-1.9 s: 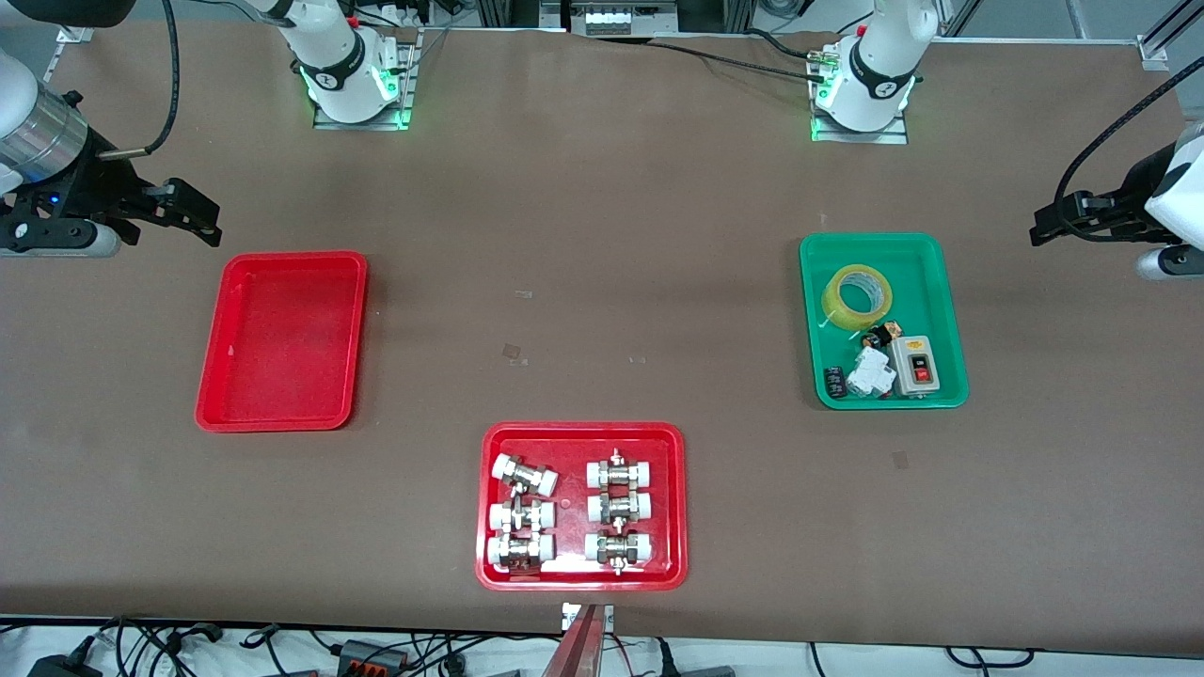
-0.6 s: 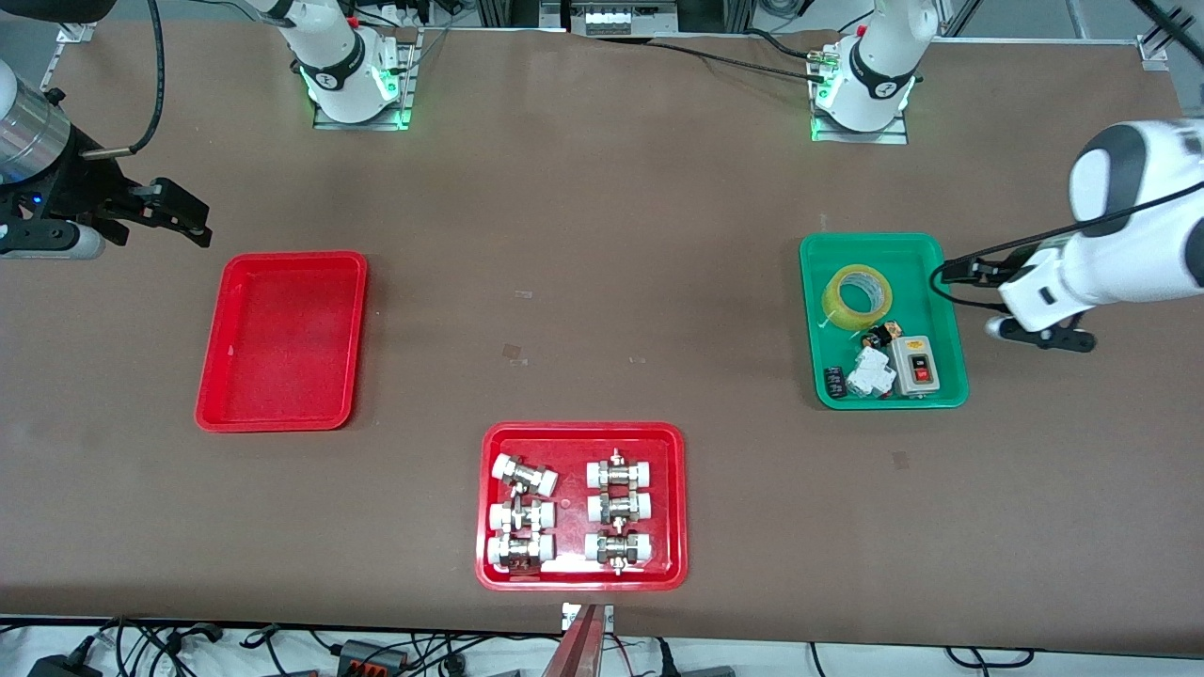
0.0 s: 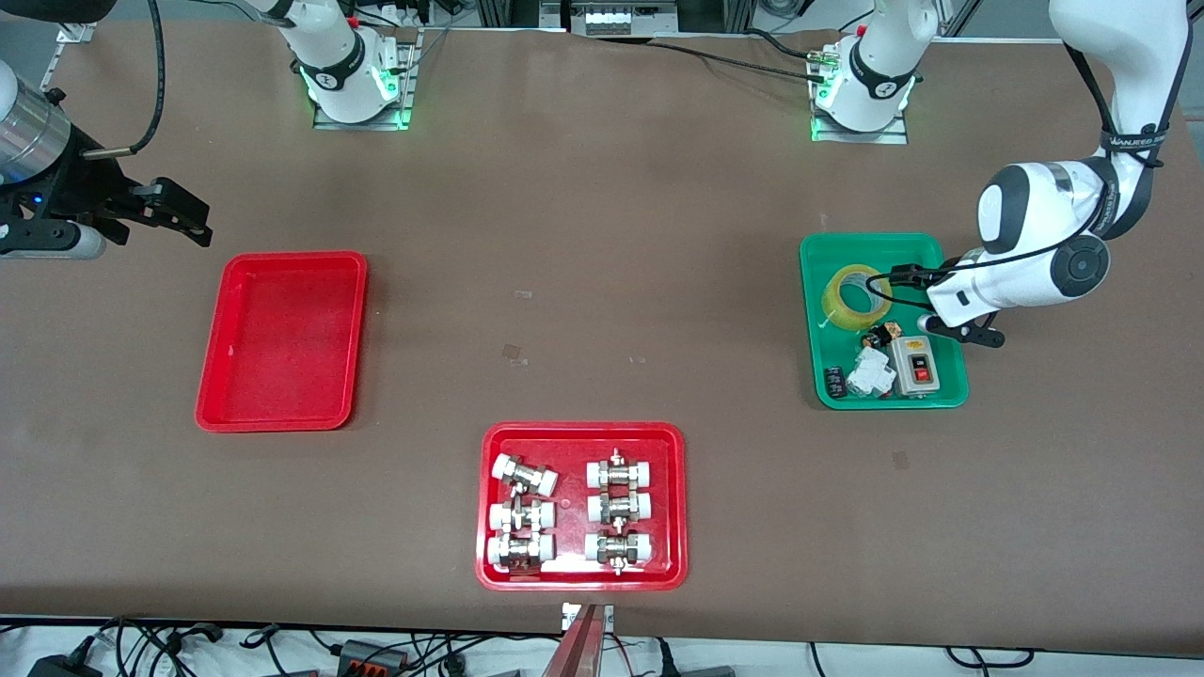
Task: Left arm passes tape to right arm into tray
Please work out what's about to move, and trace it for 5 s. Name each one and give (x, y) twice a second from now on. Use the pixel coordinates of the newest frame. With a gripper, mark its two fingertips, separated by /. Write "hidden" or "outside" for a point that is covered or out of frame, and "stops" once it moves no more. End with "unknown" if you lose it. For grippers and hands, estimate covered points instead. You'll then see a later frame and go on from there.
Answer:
yellow tape roll: (856, 297) (856, 297) (856, 297) (856, 297) (856, 296) (856, 288) (860, 282) (861, 289) (804, 271) (729, 263) (607, 281)
robot's left gripper: (893, 282)/(940, 293) (884, 284)/(929, 296) (870, 284)/(914, 297) (869, 287)/(899, 295) (870, 288)/(893, 293) (874, 289)/(886, 292) (878, 286)/(888, 289) (885, 293)/(895, 296) (832, 276)/(843, 283) (746, 277)/(757, 283) (626, 287)/(637, 293)
robot's right gripper: (128, 238)/(204, 240) (129, 238)/(204, 240) (128, 238)/(204, 240) (128, 238)/(204, 240) (128, 238)/(204, 240) (128, 238)/(204, 240) (128, 238)/(204, 240) (128, 238)/(204, 240) (140, 243)/(214, 245) (218, 259)/(270, 250) (311, 271)/(344, 255)

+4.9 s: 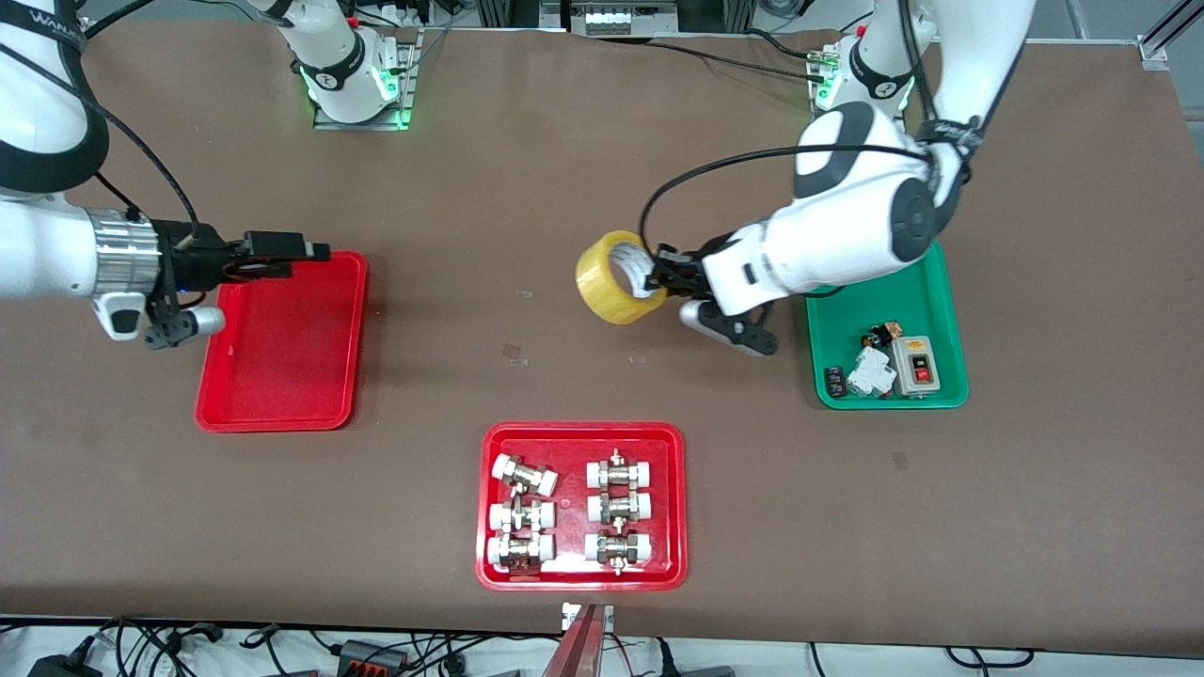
yellow tape roll: (619, 276) (557, 301) (537, 319) (527, 327) (527, 327) (525, 328) (509, 335) (464, 337) (333, 323) (300, 320) (297, 324)
robot's left gripper: (641, 285)/(652, 291) (580, 304)/(591, 309) (559, 323)/(571, 328) (548, 331)/(560, 336) (549, 333)/(561, 337) (549, 333)/(561, 337) (550, 336)/(567, 342) (608, 335)/(660, 350) (749, 290)/(801, 312) (860, 284)/(920, 303) (940, 304)/(1007, 317)
robot's right gripper: (295, 269)/(330, 254) (380, 295)/(410, 274) (444, 324)/(479, 301) (472, 334)/(510, 311) (482, 340)/(521, 316) (497, 337)/(520, 322) (496, 338)/(518, 324) (447, 343)/(467, 329) (298, 329)/(310, 313) (272, 326)/(279, 312) (281, 329)/(287, 313)

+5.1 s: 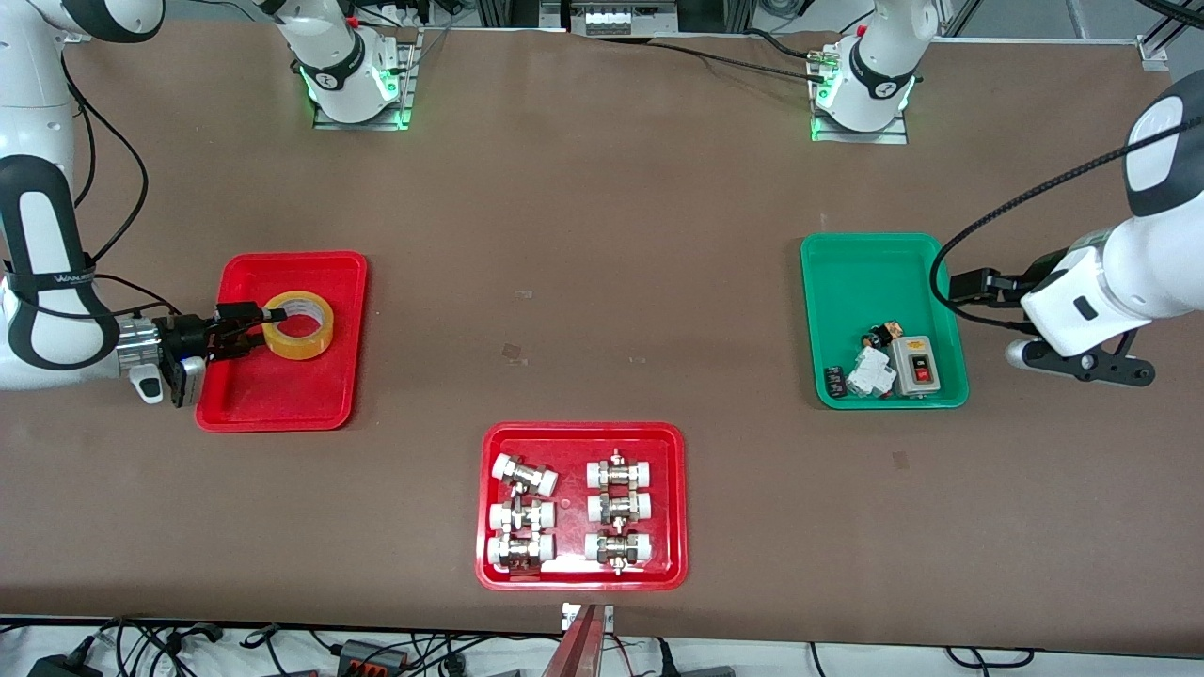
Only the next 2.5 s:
robot's left gripper: (951, 300)/(1021, 312) (975, 296)/(1048, 302) (970, 264)/(1043, 270) (1013, 269)/(1092, 273) (1017, 264)/(1094, 272) (1008, 250)/(1085, 256)
robot's right gripper: (276, 334)/(284, 314) (249, 362)/(267, 325) (192, 369)/(225, 327) (149, 318)/(208, 292) (114, 264)/(186, 260) (106, 239)/(181, 243)

